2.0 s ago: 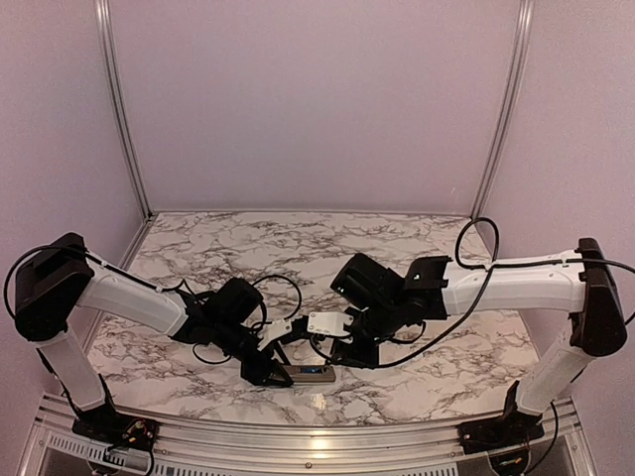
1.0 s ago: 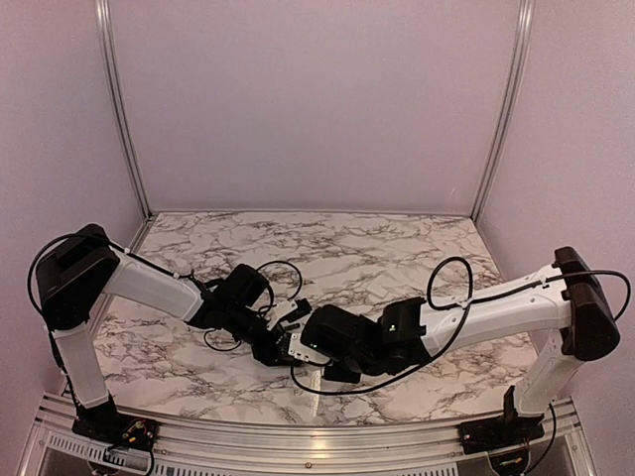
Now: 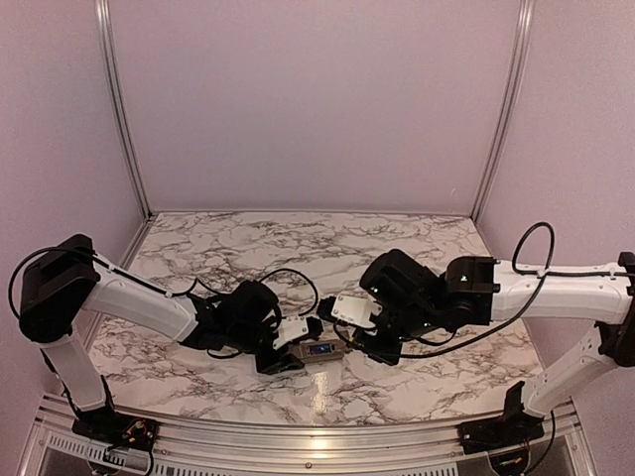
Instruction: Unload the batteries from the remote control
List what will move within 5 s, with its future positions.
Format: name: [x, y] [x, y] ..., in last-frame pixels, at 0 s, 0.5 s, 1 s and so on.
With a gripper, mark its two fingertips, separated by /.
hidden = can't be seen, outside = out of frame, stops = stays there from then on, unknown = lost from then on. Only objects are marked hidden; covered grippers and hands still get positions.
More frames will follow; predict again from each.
grey remote control: [313, 352] [317, 347] [322, 341] [325, 340] [328, 340] [326, 341] [322, 343] [321, 343] [319, 344] [321, 346] [326, 351]
yellow and black screwdriver: [357, 343] [357, 332] [356, 321] [359, 317] [364, 317] [359, 319] [352, 320] [344, 322] [342, 327] [346, 327] [354, 328]
robot's left gripper: [297, 345]/[302, 365] [297, 339]/[302, 360] [307, 332]/[314, 352] [309, 337]/[318, 356] [312, 335]/[321, 355] [310, 338]/[319, 358] [307, 340]/[316, 360] [306, 340]/[315, 358] [303, 341]/[312, 360] [306, 343]/[314, 362] [310, 346]/[318, 365]
robot's right gripper: [353, 346]/[355, 340] [344, 340]/[347, 336] [345, 324]/[350, 322] [361, 314]/[365, 312] [359, 321]/[363, 319] [357, 324]/[361, 323] [349, 328]/[353, 326] [343, 330]/[348, 327] [333, 339]/[336, 336] [339, 335]/[342, 332] [350, 334]/[354, 331]

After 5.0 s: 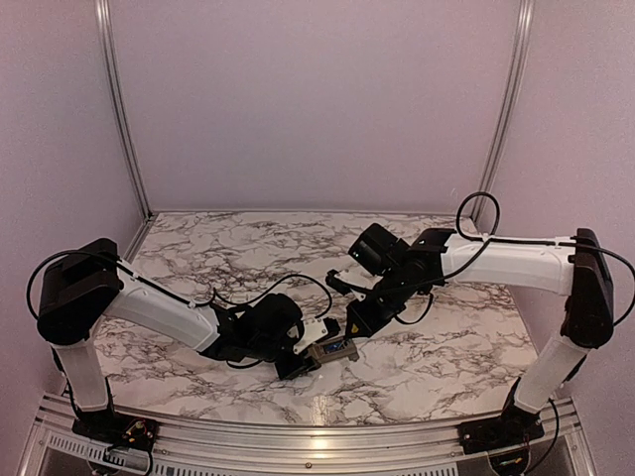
grey remote control: [326, 351] [327, 350] [329, 346] [330, 344] [332, 345] [333, 345] [333, 346] [332, 346] [332, 343] [332, 339] [328, 343]
yellow and black screwdriver: [354, 328] [358, 326] [360, 321] [362, 316] [360, 318] [356, 321] [355, 324] [354, 327] [356, 322] [357, 316] [358, 314]
robot's left gripper: [310, 346]/[318, 365] [310, 346]/[318, 365] [313, 343]/[321, 362] [314, 341]/[322, 360] [315, 342]/[324, 361] [316, 341]/[325, 360] [317, 342]/[327, 360] [316, 343]/[325, 361] [317, 341]/[328, 358] [315, 337]/[326, 355] [310, 343]/[321, 360]
robot's right gripper: [349, 334]/[353, 331] [354, 330]/[358, 328] [357, 325]/[361, 323] [358, 320]/[362, 317] [350, 318]/[354, 317] [348, 329]/[352, 328] [347, 329]/[350, 327] [347, 334]/[351, 332] [345, 332]/[350, 330] [364, 323]/[368, 320] [362, 311]/[367, 308]

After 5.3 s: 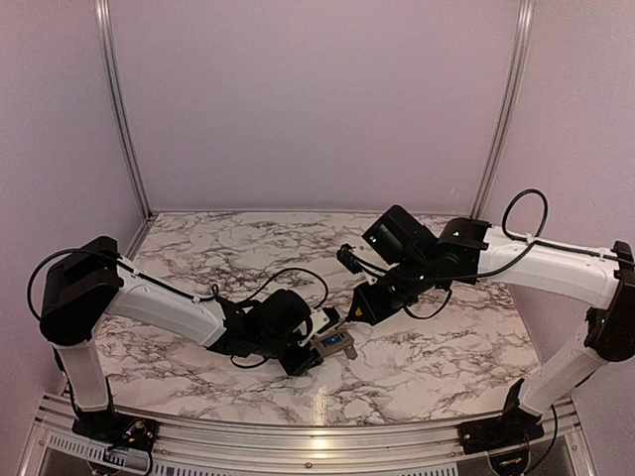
grey remote control: [325, 345] [318, 349] [311, 352] [307, 356] [305, 360] [305, 360] [305, 360] [303, 353] [299, 344] [300, 341] [303, 340]
yellow and black screwdriver: [358, 312] [366, 315] [373, 317] [377, 315] [378, 314] [384, 314] [389, 314] [378, 311] [358, 305] [344, 312] [334, 323]
robot's left gripper: [308, 345]/[320, 361] [307, 351]/[321, 365] [294, 351]/[306, 368] [282, 344]/[304, 377] [265, 357]/[284, 387] [279, 355]/[300, 384] [285, 365]/[299, 383] [280, 358]/[294, 376] [275, 341]/[289, 363] [279, 339]/[292, 361] [281, 339]/[294, 361]
robot's right gripper: [352, 316]/[356, 314] [352, 322]/[356, 320] [364, 322]/[369, 320] [372, 325]/[376, 324] [370, 319]/[374, 318] [371, 322]/[375, 322] [381, 318]/[386, 318] [382, 311]/[387, 310] [352, 303]/[357, 301] [326, 322]/[331, 320] [323, 329]/[328, 326]

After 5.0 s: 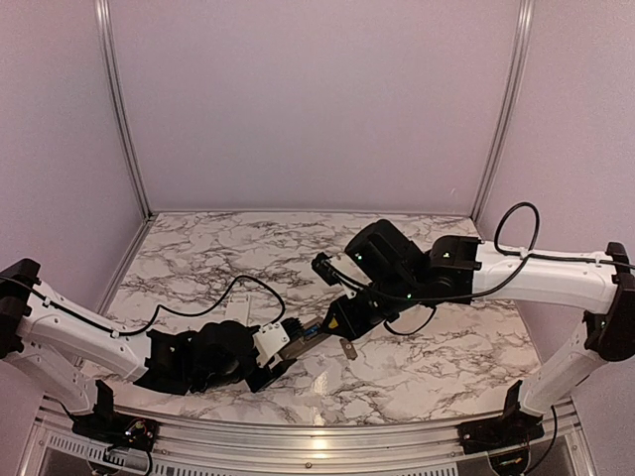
grey remote control: [303, 340] [303, 343] [303, 346] [298, 352] [294, 359] [291, 362] [291, 364] [291, 363] [292, 358] [295, 358] [300, 366]
yellow and black screwdriver: [333, 323] [332, 327] [331, 330] [326, 336] [321, 341] [315, 345] [307, 348] [300, 345] [300, 339] [308, 332] [358, 289]
robot's left gripper: [281, 339]/[294, 361] [283, 338]/[296, 360] [282, 340]/[295, 362] [283, 344]/[296, 366] [272, 358]/[285, 378] [268, 361]/[281, 381] [267, 362]/[281, 382] [268, 360]/[281, 380] [274, 355]/[288, 375] [279, 357]/[294, 376] [275, 375]/[288, 393]
robot's right gripper: [323, 329]/[328, 326] [325, 329]/[329, 327] [323, 335]/[327, 332] [321, 341]/[325, 339] [313, 349]/[317, 347] [309, 350]/[313, 348] [304, 354]/[308, 351] [305, 349]/[309, 346] [310, 342]/[315, 338] [317, 340]/[321, 336] [358, 299]/[362, 294]

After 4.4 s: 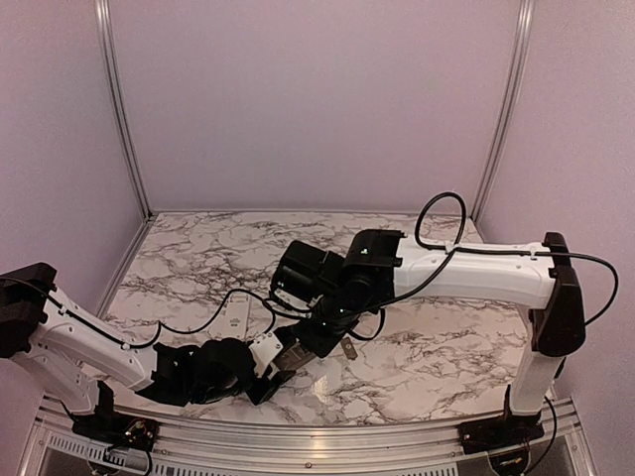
grey remote control: [295, 357] [299, 365] [302, 369] [301, 369] [300, 369] [298, 370] [297, 371] [299, 370] [302, 369] [317, 363] [332, 357]
yellow and black screwdriver: [302, 338] [351, 295] [375, 282] [347, 313] [330, 332] [330, 333] [332, 334] [336, 331] [340, 328] [355, 318] [369, 309]
robot's left gripper: [278, 356]/[293, 375] [279, 368]/[293, 387] [276, 375]/[290, 393] [276, 374]/[290, 393] [271, 373]/[284, 392] [270, 373]/[284, 392] [270, 374]/[283, 393] [270, 373]/[283, 392] [275, 370]/[286, 390] [318, 357]/[327, 379] [306, 356]/[316, 376]
robot's right gripper: [315, 341]/[319, 337] [343, 318]/[347, 313] [378, 276]/[382, 272] [334, 326]/[338, 323] [326, 340]/[330, 338] [323, 341]/[327, 338] [323, 344]/[326, 342] [324, 344]/[326, 342] [328, 341]/[330, 339] [319, 352]/[319, 352] [360, 314]/[362, 314]

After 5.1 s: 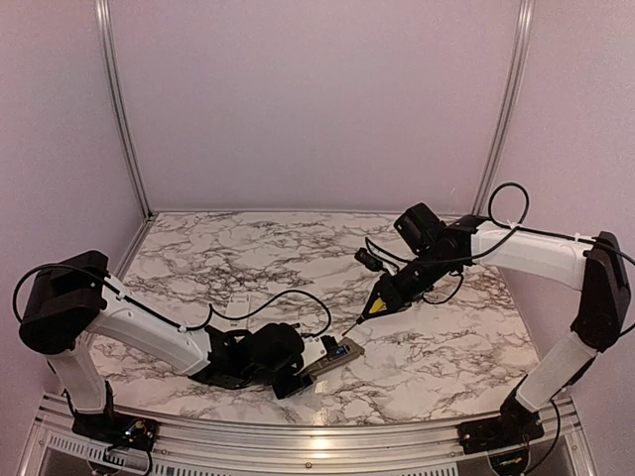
grey remote control: [333, 357] [334, 359] [335, 361] [335, 361] [335, 361] [333, 355] [320, 316] [302, 318] [290, 321] [291, 310] [295, 298]
yellow and black screwdriver: [372, 309] [379, 305] [387, 301] [387, 307] [388, 313] [406, 316] [392, 284] [365, 280] [341, 295] [340, 284] [337, 270]
robot's left gripper: [304, 358]/[314, 379] [302, 360]/[314, 379] [302, 364]/[325, 396] [291, 369]/[310, 396] [314, 358]/[339, 384] [320, 357]/[335, 372] [309, 303]/[321, 329] [286, 300]/[291, 327] [285, 306]/[287, 334] [282, 299]/[286, 326] [283, 287]/[291, 312]
robot's right gripper: [365, 316]/[368, 316] [379, 314]/[383, 313] [379, 304]/[384, 305] [379, 304]/[383, 307] [380, 311]/[384, 314] [410, 325]/[414, 327] [380, 288]/[383, 286] [351, 271]/[352, 267] [329, 302]/[331, 297] [330, 273]/[334, 269] [328, 263]/[334, 261]

